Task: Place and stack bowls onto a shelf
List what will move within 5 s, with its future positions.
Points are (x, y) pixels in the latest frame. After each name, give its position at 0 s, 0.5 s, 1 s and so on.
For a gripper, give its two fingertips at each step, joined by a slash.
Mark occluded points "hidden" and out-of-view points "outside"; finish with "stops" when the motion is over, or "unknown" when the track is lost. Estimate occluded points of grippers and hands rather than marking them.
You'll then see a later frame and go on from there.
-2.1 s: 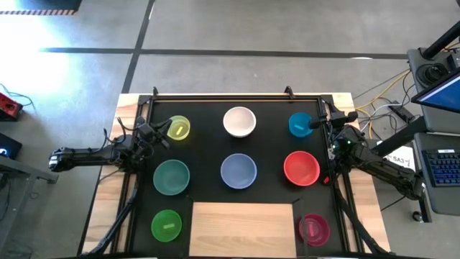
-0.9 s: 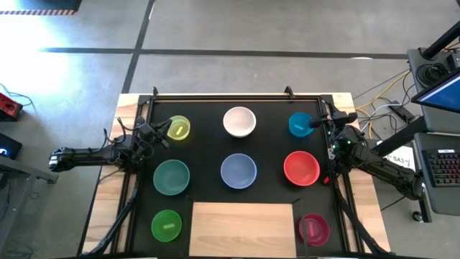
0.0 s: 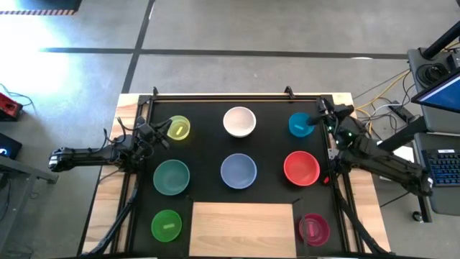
blue translucent cup: (300, 124) (300, 124) (300, 124) (300, 124) (300, 124) (300, 124) (301, 126) (282, 119) (260, 141) (263, 172) (266, 202)
right gripper: (306, 121)/(307, 124) (301, 124)/(302, 128) (297, 127)/(297, 131) (293, 125)/(293, 133) (290, 124)/(287, 134) (292, 128)/(288, 135) (295, 133)/(293, 135) (272, 129)/(270, 131) (259, 151)/(259, 153) (263, 182)/(263, 184) (266, 213)/(267, 215)

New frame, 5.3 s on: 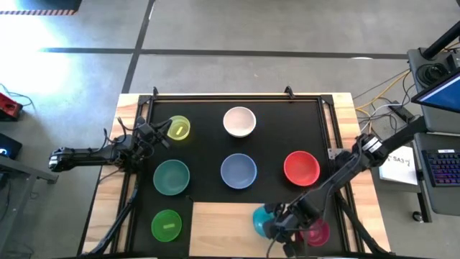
blue translucent cup: (267, 221) (269, 228) (271, 233) stops
right gripper: (267, 232)/(269, 234) (269, 238)/(270, 240) (270, 242)/(272, 245) (272, 238)/(278, 245) (281, 232)/(289, 242) (303, 227)/(310, 237) (314, 225)/(320, 235) (312, 227)/(318, 238) (311, 230)/(318, 240) (311, 233)/(318, 243) (310, 235)/(317, 244)

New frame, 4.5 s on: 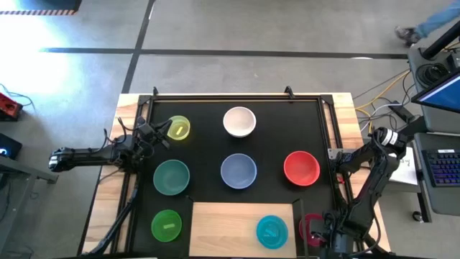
magenta translucent cup: (314, 229) (314, 229) (313, 229) (317, 229) (321, 228) (322, 217) (323, 203) (323, 190) (313, 171) (290, 175) (275, 199)
right gripper: (311, 233)/(318, 243) (310, 235)/(317, 244) (309, 238)/(315, 246) (309, 240)/(310, 243) (312, 239)/(313, 241) (314, 227)/(315, 230) (315, 213)/(316, 216) (316, 199)/(317, 201) (306, 182)/(306, 184) (289, 191)/(289, 193) (279, 215)/(279, 217)

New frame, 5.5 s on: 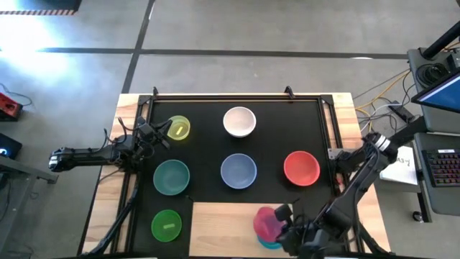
left gripper: (172, 121)/(170, 122) (172, 121)/(170, 122) (172, 121)/(170, 122) (172, 121)/(170, 122) (172, 121)/(170, 122) (172, 121)/(170, 122) (172, 121)/(170, 122) (172, 121)/(170, 122) (170, 119)/(169, 121) (171, 119)/(172, 121) (178, 123)/(180, 128)
right gripper: (276, 238)/(277, 240) (276, 243)/(277, 245) (278, 241)/(278, 243) (279, 241)/(280, 243) (278, 241)/(279, 243) (277, 241)/(278, 243) (277, 239)/(281, 245) (277, 234)/(282, 243) (276, 216)/(281, 225) (277, 185)/(282, 196) (278, 170)/(282, 181)

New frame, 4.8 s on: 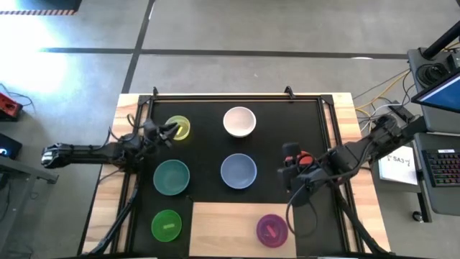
yellow translucent cup: (178, 127) (178, 127) (178, 127) (178, 127) (176, 128) (180, 134) (206, 151) (231, 168) (246, 197) (252, 214) (257, 217)
left gripper: (177, 123)/(179, 127) (179, 124)/(182, 129) (181, 125)/(185, 132) (183, 126)/(187, 135) (178, 129)/(181, 136) (182, 138)/(182, 141) (203, 158)/(203, 161) (224, 178)/(224, 181) (240, 212)/(239, 214) (244, 229)/(243, 231) (249, 231)/(248, 233)
right gripper: (279, 173)/(283, 183) (277, 166)/(280, 177) (275, 159)/(278, 170) (273, 153)/(275, 165) (273, 153)/(275, 165) (273, 154)/(275, 165) (273, 158)/(274, 169) (272, 163)/(274, 173) (268, 177)/(272, 187) (266, 183)/(271, 193) (269, 196)/(274, 209)

